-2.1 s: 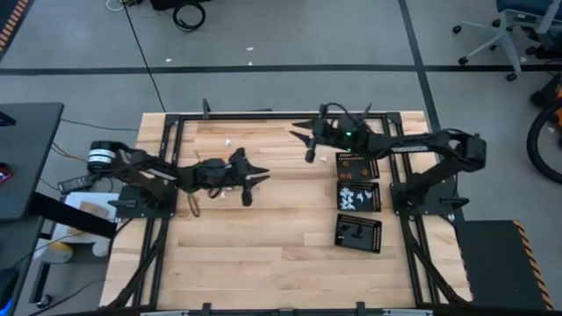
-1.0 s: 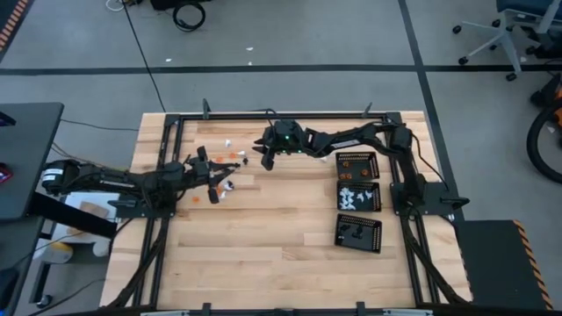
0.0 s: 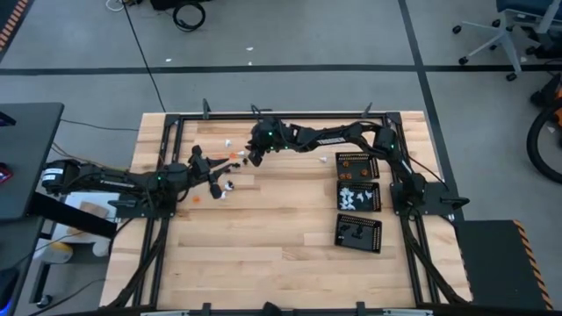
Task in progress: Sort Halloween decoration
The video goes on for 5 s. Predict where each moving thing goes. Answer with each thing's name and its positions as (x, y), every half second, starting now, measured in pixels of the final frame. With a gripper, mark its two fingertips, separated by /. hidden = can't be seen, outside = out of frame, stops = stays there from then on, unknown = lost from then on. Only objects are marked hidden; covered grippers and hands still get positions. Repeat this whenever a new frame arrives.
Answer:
robot's right gripper: (245, 146)/(248, 142) (246, 151)/(249, 145) (236, 164)/(240, 156) (226, 179)/(228, 170) (228, 193)/(228, 184) (232, 203)/(231, 195) (234, 203)/(232, 194) (227, 195)/(227, 186) (227, 190)/(227, 178) (230, 188)/(232, 173) (233, 196)/(232, 183)

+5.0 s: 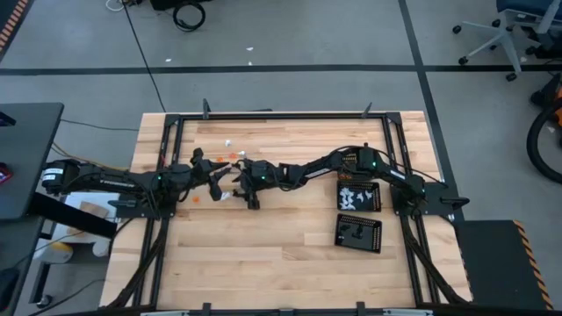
small black decoration: (235, 192) (239, 196) (242, 195) (245, 195) (246, 195) (247, 195) (269, 205) hidden hidden hidden hidden
robot's left gripper: (230, 164)/(231, 168) (229, 164)/(231, 168) (229, 164)/(231, 167) (229, 164)/(231, 167) (229, 163)/(231, 166) (229, 163)/(231, 166) (230, 159)/(232, 163) (228, 151)/(230, 155) stops
robot's right gripper: (233, 196)/(232, 183) (236, 205)/(234, 199) (230, 198)/(228, 190) (237, 202)/(235, 188) (244, 200)/(243, 193) (246, 196)/(246, 193) (268, 207)/(267, 205) (319, 228)/(319, 225) (352, 243)/(353, 240) (351, 242)/(353, 235) (319, 185)/(321, 178)

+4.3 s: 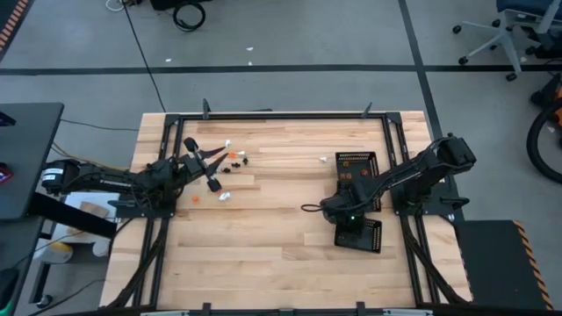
robot's right gripper: (353, 244)/(355, 239) (328, 205)/(331, 197) (316, 174)/(318, 166) (319, 163)/(321, 153) (324, 164)/(326, 157) (325, 163)/(326, 162) (322, 164)/(323, 160) (319, 161)/(319, 160) (319, 157)/(319, 156) (306, 157)/(309, 151) (317, 157)/(320, 149)

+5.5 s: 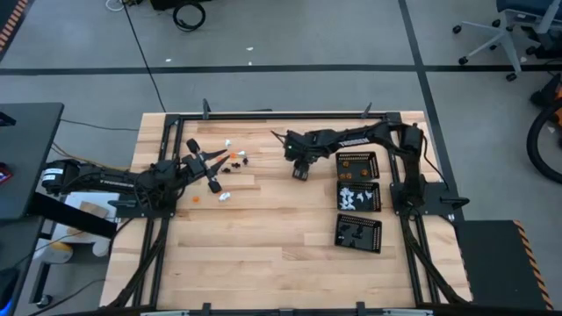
robot's right gripper: (297, 166)/(299, 158) (282, 162)/(284, 155) (279, 163)/(282, 153) (281, 166)/(284, 155) (284, 166)/(285, 162) (282, 166)/(283, 164) (282, 165)/(283, 163) (308, 174)/(309, 171) (345, 196)/(346, 193) (330, 186)/(333, 180) (270, 169)/(271, 162)

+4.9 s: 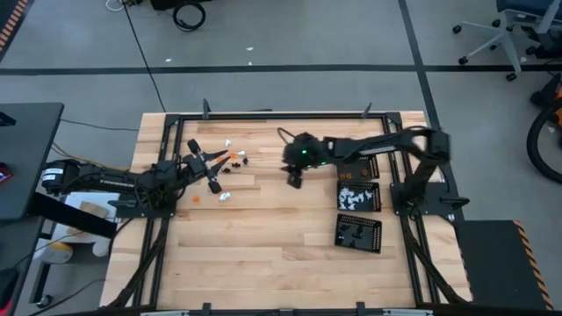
small black decoration: (245, 161) hidden hidden hidden hidden hidden hidden hidden hidden (349, 234) (349, 234)
robot's left gripper: (228, 152)/(231, 157) (229, 154)/(231, 158) (229, 155)/(231, 159) (229, 155)/(231, 159) (229, 154)/(231, 158) (229, 155)/(232, 159) (230, 155)/(232, 159) (229, 155)/(232, 159) (229, 153)/(231, 157) (230, 160)/(232, 164) (224, 162)/(229, 170)
robot's right gripper: (281, 169)/(282, 163) (246, 167)/(249, 158) (241, 161)/(247, 153) (241, 166)/(243, 161) (243, 169)/(243, 167) (263, 176)/(263, 174) (297, 191)/(297, 189) (341, 221)/(341, 219) (356, 236)/(358, 230) (290, 193)/(291, 186) (260, 195)/(260, 188)

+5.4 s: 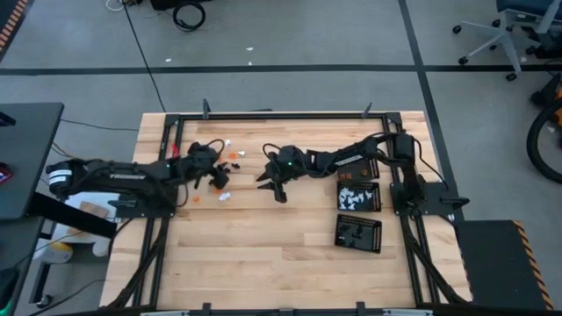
orange pumpkin decoration: (233, 155) (233, 155) (233, 155) (233, 155) (234, 156) (248, 160) (280, 163) (323, 181) hidden hidden hidden
robot's left gripper: (221, 155)/(227, 162) (227, 149)/(233, 156) (230, 150)/(235, 156) (232, 151)/(235, 156) (234, 153)/(236, 156) (246, 160)/(247, 163) (283, 160)/(283, 164) (328, 181)/(327, 185) (349, 172)/(349, 176) (351, 166)/(351, 175) (325, 153)/(325, 161)
robot's right gripper: (257, 188)/(257, 181) (259, 191)/(258, 184) (259, 192)/(258, 185) (260, 192)/(258, 186) (261, 190)/(261, 183) (266, 181)/(266, 174) (303, 162)/(305, 155) (339, 161)/(342, 154) (341, 161)/(344, 155) (341, 161)/(344, 154) (336, 145)/(340, 138)

